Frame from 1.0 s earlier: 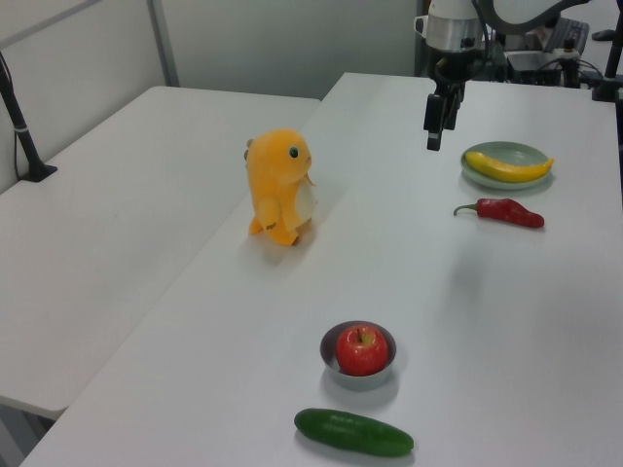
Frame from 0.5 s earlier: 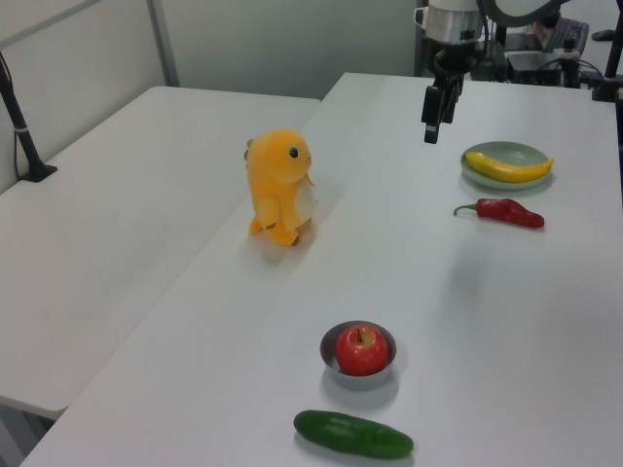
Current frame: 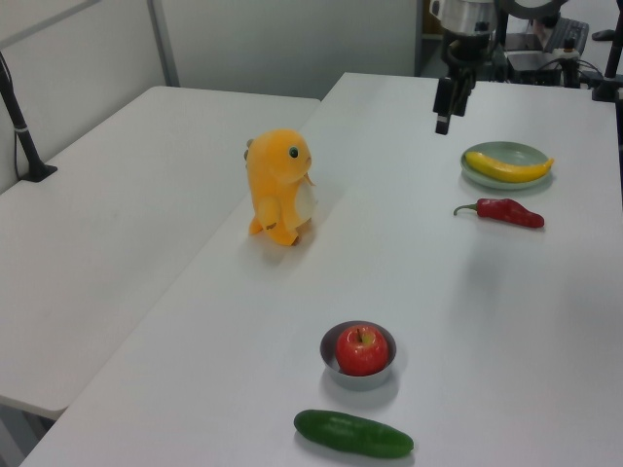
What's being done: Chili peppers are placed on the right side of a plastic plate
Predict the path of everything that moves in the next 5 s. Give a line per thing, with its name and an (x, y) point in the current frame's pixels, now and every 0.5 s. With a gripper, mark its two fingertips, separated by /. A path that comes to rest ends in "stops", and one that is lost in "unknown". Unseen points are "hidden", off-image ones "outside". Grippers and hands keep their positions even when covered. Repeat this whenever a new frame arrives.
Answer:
red chili pepper: (506, 212) (506, 212) (506, 212) (506, 212) (507, 209) (493, 189) (482, 154) (500, 135) (511, 123) (509, 134) (506, 137)
gripper: (458, 116)/(441, 133) (500, 131)/(483, 149) (522, 156)/(505, 176) (518, 187)/(502, 208) (504, 204)/(496, 215) (496, 197)/(489, 206) (471, 127)/(465, 135) (506, 108)/(502, 117) (508, 119)/(504, 129) (510, 115)/(501, 135) (507, 106)/(495, 126)

